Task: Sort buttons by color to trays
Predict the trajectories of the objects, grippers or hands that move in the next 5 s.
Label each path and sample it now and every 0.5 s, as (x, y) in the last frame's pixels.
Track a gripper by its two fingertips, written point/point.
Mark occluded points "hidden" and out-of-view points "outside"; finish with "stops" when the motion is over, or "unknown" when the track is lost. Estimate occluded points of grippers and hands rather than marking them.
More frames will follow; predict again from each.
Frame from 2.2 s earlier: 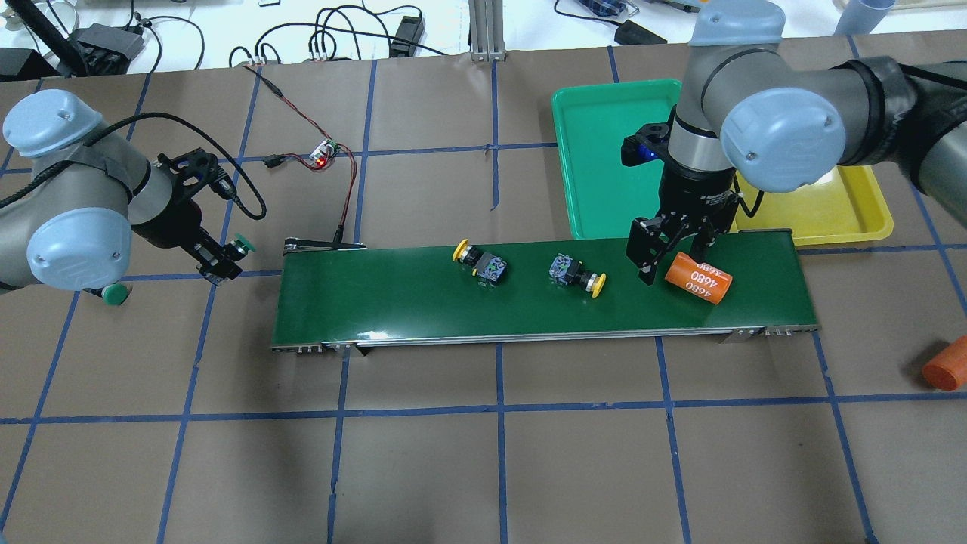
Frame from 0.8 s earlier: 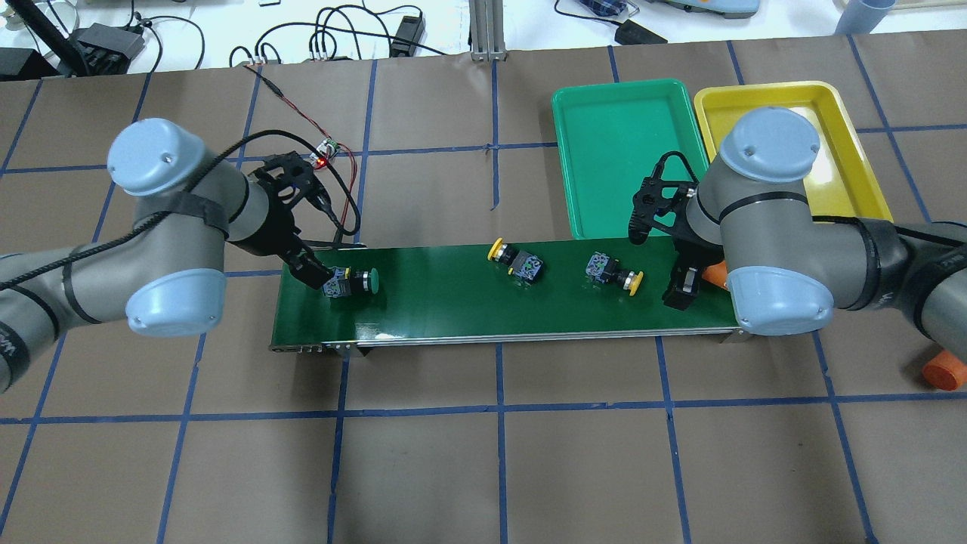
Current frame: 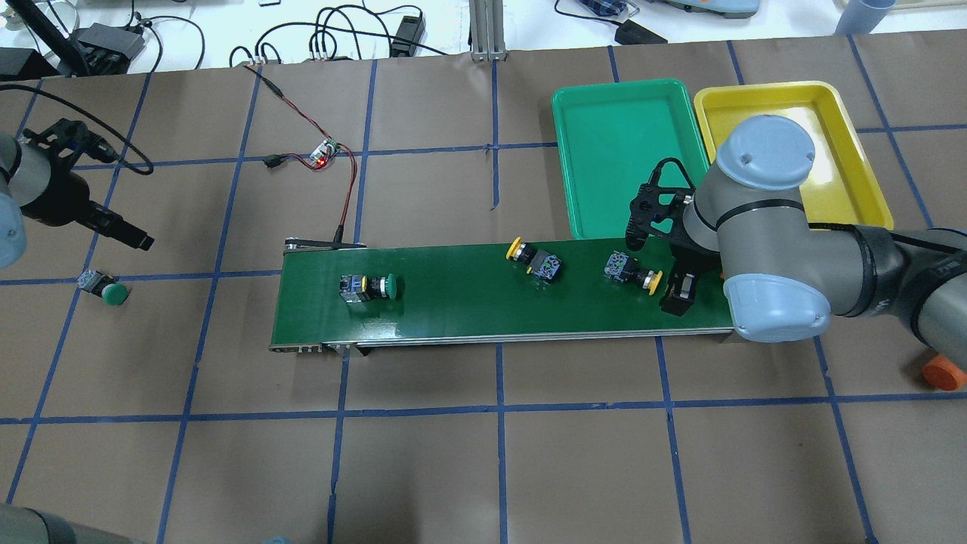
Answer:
green push button with yellow band: (369, 287) (384, 286) (396, 286) (408, 286) (420, 286) (436, 285) (448, 284) (459, 284) (471, 284) (489, 283) (502, 283)
green push button: (104, 287) (104, 287) (104, 287) (106, 285) (110, 280) (122, 260) (169, 232) (243, 233) (319, 238) (359, 280) (370, 282)
yellow push button: (633, 272) (648, 271) (652, 274) (673, 235) (711, 189) (782, 187) (782, 193) (778, 186) (775, 180) hidden hidden
yellow push button: (535, 260) (550, 259) (563, 258) (574, 258) (586, 257) (602, 257) (615, 257) (626, 256) (639, 255) (656, 254) (668, 253)
orange cylinder with white print: hidden hidden hidden hidden (820, 277) (889, 302) (908, 327) (916, 337) (923, 346) stops
robot's left gripper: (97, 225)/(135, 251) (68, 240)/(92, 276) (78, 267)/(95, 302) (88, 264)/(105, 300) (103, 270)/(112, 289) (105, 261)/(114, 277) (162, 220)/(168, 238) (248, 207)/(256, 226) (329, 244)/(339, 264) (345, 271)/(355, 294) (323, 209)/(358, 251)
robot's right gripper: (665, 302)/(678, 257) (654, 306)/(668, 263) (657, 294)/(664, 273) (666, 246)/(672, 227) (745, 191)/(744, 172) (803, 197)/(798, 179) (810, 205)/(801, 173) (805, 242)/(793, 196) (748, 277)/(739, 229) (714, 288)/(705, 235) (709, 289)/(702, 237)

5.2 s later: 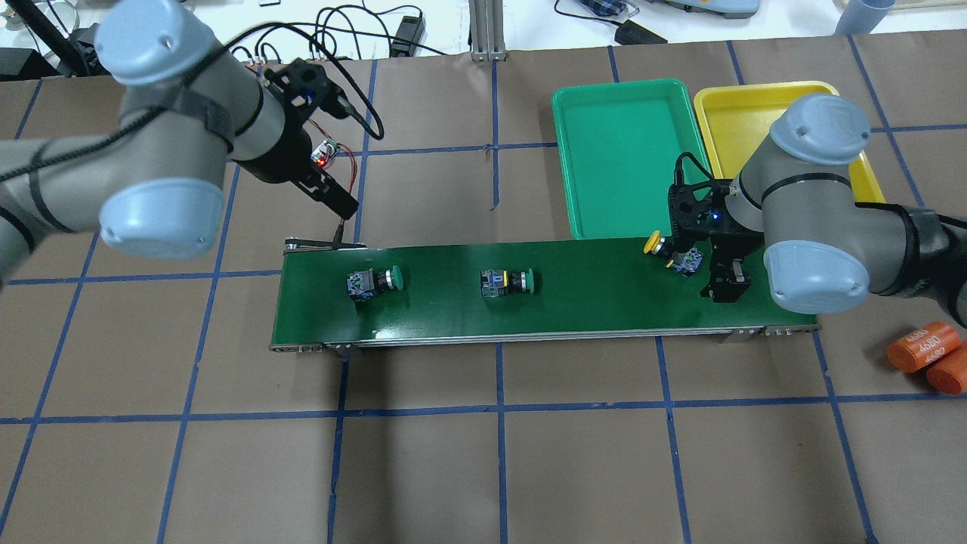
green push button with yellow band: (508, 283) (520, 282) (530, 281) (547, 280) (557, 280) (571, 280) (585, 279) (597, 278) (611, 278) (624, 278) (637, 277)
green push button: (375, 283) (387, 282) (397, 281) (412, 281) (424, 280) (437, 280) (450, 279) (462, 278) (477, 278) (490, 278) (502, 277)
yellow push button: (674, 252) (683, 253) (690, 244) (762, 176) (786, 206) (787, 218) hidden hidden hidden hidden hidden
robot's left gripper: (306, 177)/(350, 211) (247, 141)/(313, 149) (229, 143)/(302, 139) (211, 140)/(287, 139) (215, 142)/(290, 141) (214, 145)/(289, 143) (216, 141)/(292, 140) stops
robot's right gripper: (706, 291)/(699, 239) (699, 287)/(694, 250) (704, 245)/(701, 218) (775, 190)/(767, 164) (808, 222)/(795, 195) (823, 221)/(800, 171) (769, 263)/(751, 208) (712, 276)/(696, 222) (712, 288)/(696, 236) stops

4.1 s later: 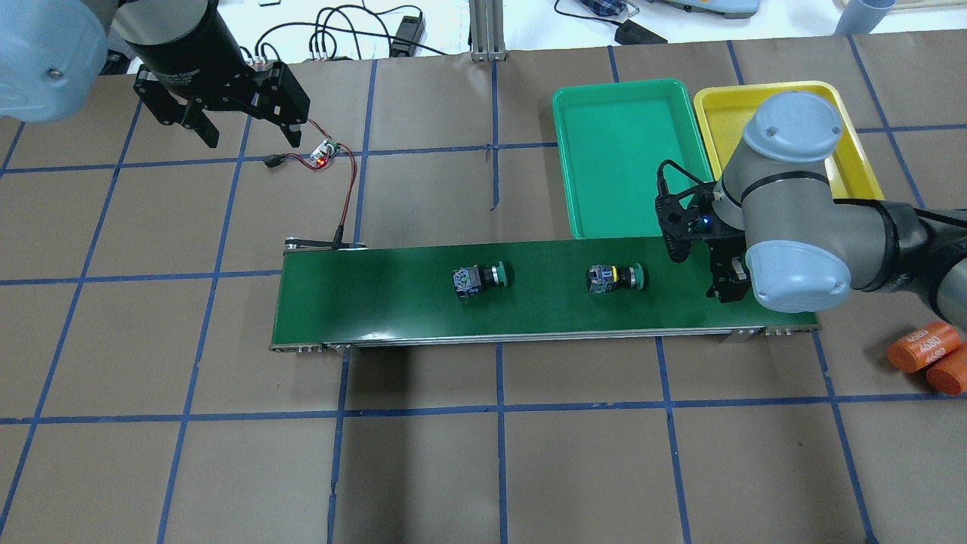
green push button with yellow band: (615, 278) (627, 277) (640, 277) (655, 275) (667, 275) (682, 275) (694, 265) (694, 216) (674, 197) (655, 186) (654, 186)
green push button: (481, 278) (493, 277) (505, 277) (519, 277) (533, 275) (547, 275) (561, 275) (575, 274) (588, 273) (601, 272) (615, 272)
robot's right gripper: (712, 290)/(696, 238) (713, 288)/(696, 236) (710, 289)/(695, 236) (704, 291)/(693, 238) (696, 302)/(686, 250) (692, 303)/(683, 254) (691, 280)/(686, 262) (690, 227)/(686, 209) (667, 187)/(663, 171) (682, 200)/(668, 155) (726, 245)/(705, 197)

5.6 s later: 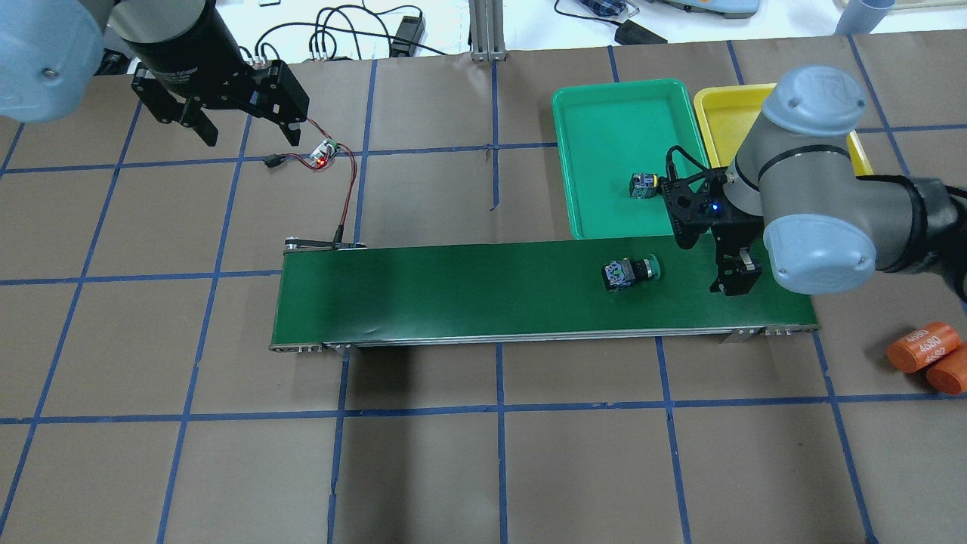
green push button: (632, 272) (644, 271) (650, 272) (659, 274) (666, 274) (682, 267) (712, 211) (732, 160) (684, 181) (676, 198) (682, 210)
robot's left gripper: (219, 140)/(294, 139) (220, 142)/(295, 141) (221, 146)/(296, 146) (219, 158)/(295, 159) (221, 158)/(298, 159) (232, 161)/(309, 158) stops
robot's right gripper: (715, 286)/(699, 233) (708, 305)/(693, 253) (702, 307)/(688, 255) (693, 303)/(680, 253) (694, 297)/(681, 247) (703, 283)/(695, 256) (726, 224)/(720, 202) (760, 169)/(757, 148) (691, 177)/(687, 158) (692, 194)/(681, 147) (718, 182)/(709, 126)

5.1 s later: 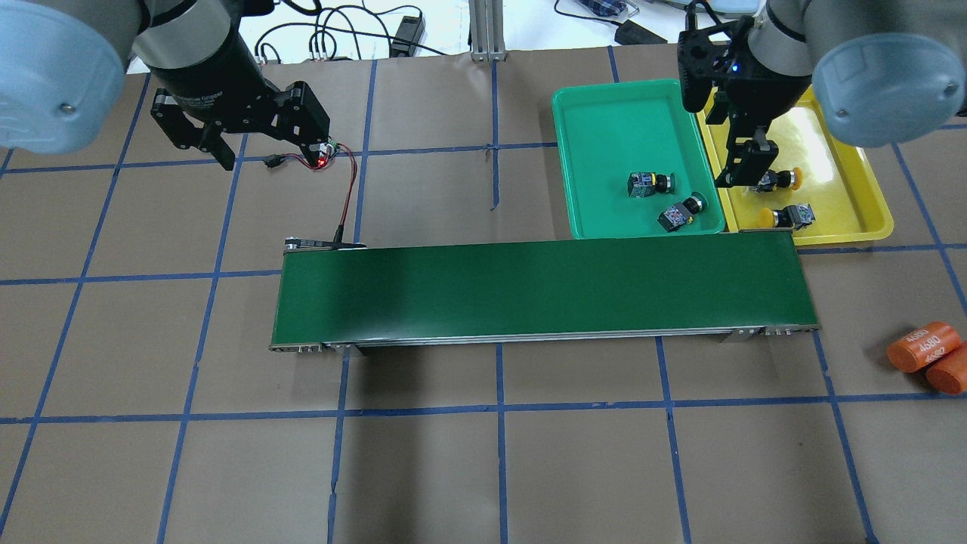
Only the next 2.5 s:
robot's right gripper: (721, 182)/(713, 124) (701, 185)/(724, 119) (691, 170)/(751, 126) (685, 175)/(764, 157) (684, 177)/(766, 163) (684, 181)/(765, 167)

